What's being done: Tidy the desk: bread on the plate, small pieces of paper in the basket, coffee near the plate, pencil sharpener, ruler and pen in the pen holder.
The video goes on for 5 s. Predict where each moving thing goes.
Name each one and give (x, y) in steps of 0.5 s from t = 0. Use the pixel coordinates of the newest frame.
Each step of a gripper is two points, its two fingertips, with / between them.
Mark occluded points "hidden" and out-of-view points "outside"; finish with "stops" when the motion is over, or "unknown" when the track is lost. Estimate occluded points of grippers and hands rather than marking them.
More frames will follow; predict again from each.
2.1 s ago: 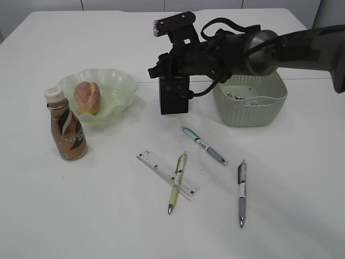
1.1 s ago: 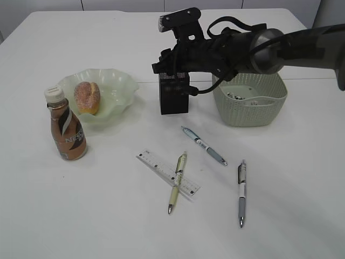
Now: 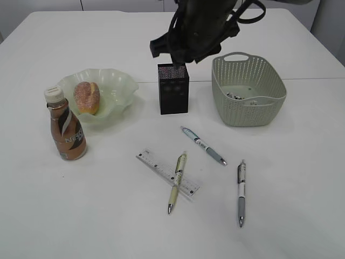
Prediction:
robot's right gripper: (177, 64)/(195, 59) (169, 107)/(187, 99) (159, 119)/(176, 111) (152, 135)/(172, 123) (149, 135)/(168, 121) (143, 141)/(161, 128) (144, 155)/(162, 143) (144, 155)/(162, 143) (147, 154)/(165, 142) (149, 162)/(167, 150) (153, 172)/(170, 160)

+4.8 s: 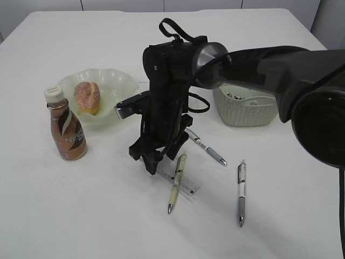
clear plastic ruler: (168, 173) (168, 173) (168, 173) (169, 169) (164, 158) (159, 152) (155, 129) (149, 104) (158, 72) (168, 39) (172, 24)
robot's right gripper: (151, 169)/(169, 156) (154, 174)/(171, 161) (154, 176)/(171, 163) (161, 171)/(171, 163) (155, 158)/(165, 151) (149, 153)/(160, 147) (144, 125)/(156, 120) (141, 104)/(153, 98) (134, 50)/(148, 42) (152, 24)/(165, 18) (158, 14)/(171, 9)

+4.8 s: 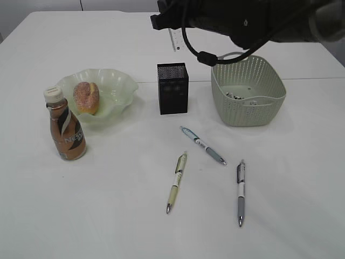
clear plastic ruler: (173, 22) (172, 25) (170, 28) (169, 37) (169, 42) (170, 54) (171, 73) (171, 77) stops
robot's right gripper: (162, 7)/(175, 1) (160, 18)/(173, 14) (167, 28)/(179, 24) (165, 42)/(177, 38) (165, 45)/(176, 41) (163, 48)/(178, 43) (167, 20)/(185, 16) outside (247, 14)/(276, 17) (266, 132)/(297, 135) (237, 171)/(262, 174)

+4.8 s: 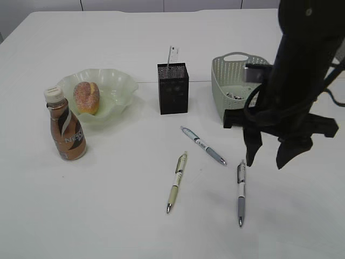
grey and white pen: (241, 193) (241, 193) (241, 193) (241, 193) (241, 193) (241, 193) (241, 193) (240, 193) (237, 194) (238, 187) (231, 140)
robot's right gripper: (249, 162)/(277, 164) (238, 183)/(262, 185) (234, 174)/(257, 175) (228, 185)/(251, 187) (225, 181)/(248, 184) (229, 195)/(252, 197) (226, 190)/(246, 192) (227, 191)/(245, 193) (234, 192)/(238, 193) (237, 194)/(242, 194) (229, 143)/(233, 143)

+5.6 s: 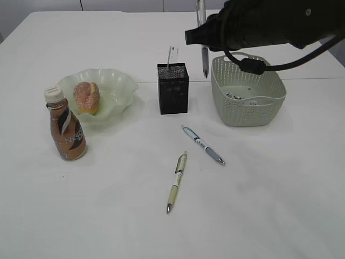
grey and white pen: (203, 38) (187, 15) (179, 22) (174, 35) (172, 45) (173, 53) (171, 85) (171, 89) stops
robot's right gripper: (201, 37)/(205, 36) (187, 14)/(191, 13) (179, 17)/(183, 16) (173, 35)/(176, 34) (171, 45)/(174, 44) (173, 45)/(177, 44) (168, 49)/(181, 45) (170, 28)/(185, 24) (185, 61)/(201, 56) (192, 99)/(207, 94) (193, 130)/(206, 124)

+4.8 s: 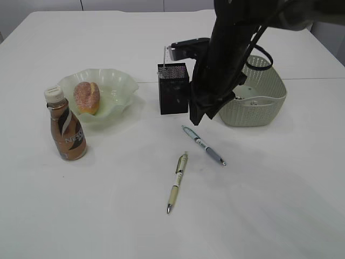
robot's right gripper: (194, 120)/(208, 114) (196, 128)/(209, 121) (199, 128)/(211, 121) (200, 136)/(212, 129) (201, 142)/(213, 135) (200, 144)/(212, 137) (198, 142)/(210, 136) (198, 142)/(210, 135) (197, 141)/(209, 134) (199, 145)/(211, 139) (198, 146)/(210, 139)

